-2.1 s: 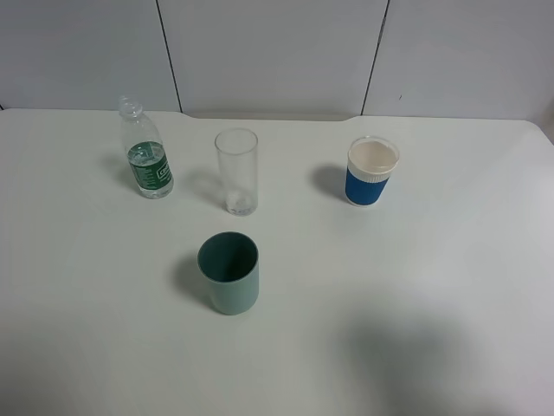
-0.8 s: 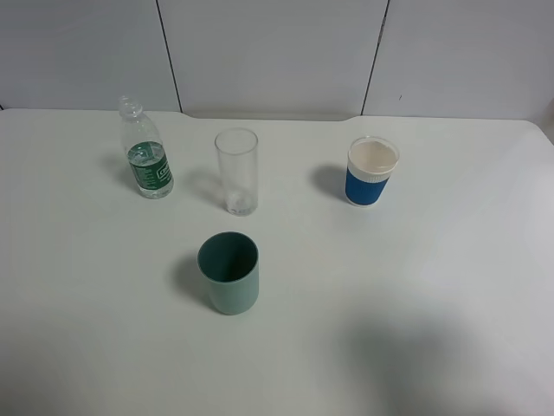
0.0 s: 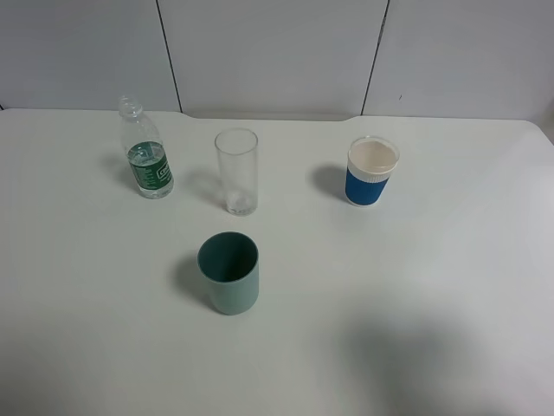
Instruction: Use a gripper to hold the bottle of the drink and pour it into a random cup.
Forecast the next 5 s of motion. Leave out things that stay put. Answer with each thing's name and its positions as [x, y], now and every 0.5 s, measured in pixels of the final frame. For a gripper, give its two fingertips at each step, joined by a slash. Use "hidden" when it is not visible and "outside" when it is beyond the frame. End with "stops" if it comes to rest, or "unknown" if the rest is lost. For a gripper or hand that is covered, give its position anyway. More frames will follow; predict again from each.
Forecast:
black robot gripper: outside outside outside outside outside outside [81, 169]/[68, 153] [107, 156]/[92, 141] [151, 160]/[134, 146] [175, 175]/[157, 156] [174, 169]/[153, 151]

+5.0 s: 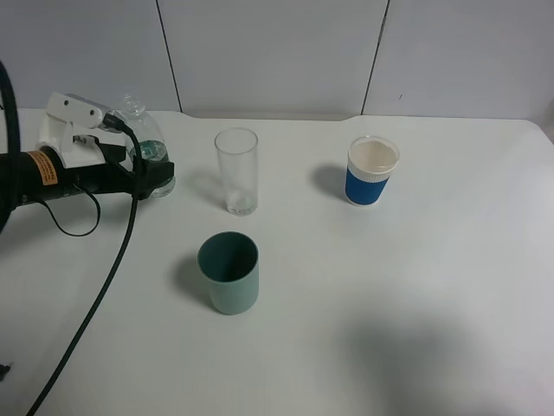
clear plastic bottle with green label: [148, 150] [151, 149] [151, 149] [150, 149] [149, 149] [143, 137] [138, 126] [130, 115] [114, 110] [98, 104] [107, 118]
black robot gripper: [174, 169]/[153, 151] [176, 165]/[153, 147] [177, 156]/[154, 139] [181, 161]/[155, 144] [178, 154]/[149, 141] [173, 145]/[144, 132] [168, 136]/[138, 122] [161, 128]/[130, 114] [147, 127]/[112, 109] [133, 126]/[93, 105] [141, 137]/[99, 109]

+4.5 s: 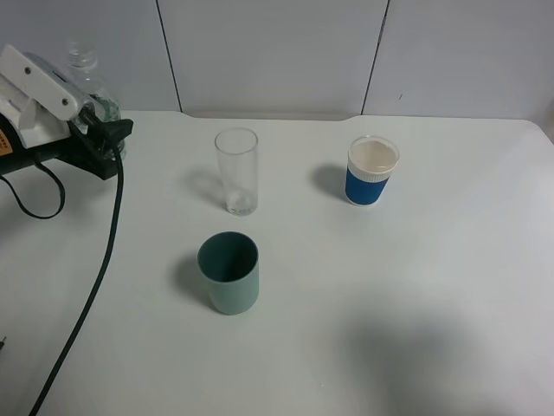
clear plastic bottle with green label: [97, 104] [107, 118] [118, 132] [127, 146] [134, 158] [141, 170] [138, 176] [134, 180] [134, 183] [139, 187] [147, 200]
black robot gripper: [132, 126]/[93, 105] [142, 137]/[99, 109] [151, 149]/[106, 113] [155, 162]/[116, 119] [153, 177]/[131, 128] [151, 193]/[146, 137] [145, 199]/[142, 142] [138, 202]/[135, 146] [136, 205]/[134, 149] [140, 210]/[140, 154] [148, 221]/[151, 166]

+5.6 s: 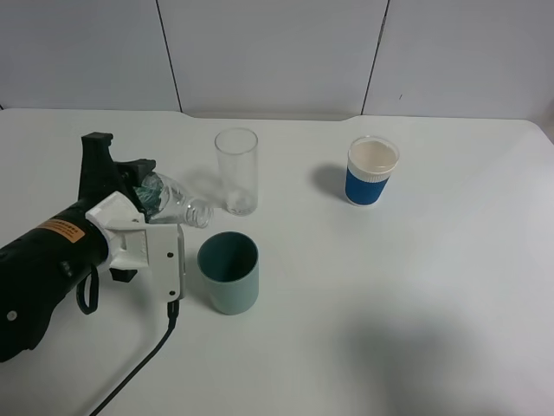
clear plastic bottle with green label: [155, 195] [158, 197] [160, 205] stops
black robot gripper: [155, 217]/[155, 163] [158, 219]/[159, 165] [160, 226]/[162, 172] [158, 228]/[164, 174] [155, 225]/[167, 172] [154, 225]/[172, 174] [153, 225]/[175, 174] stops

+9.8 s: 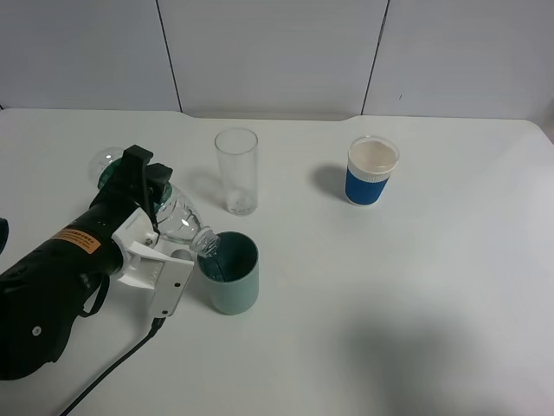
black robot gripper: [140, 218]/[172, 171] [140, 218]/[172, 171] [139, 217]/[172, 170] [139, 216]/[172, 170] [137, 215]/[173, 170] [136, 214]/[173, 169] [135, 213]/[173, 169] stops

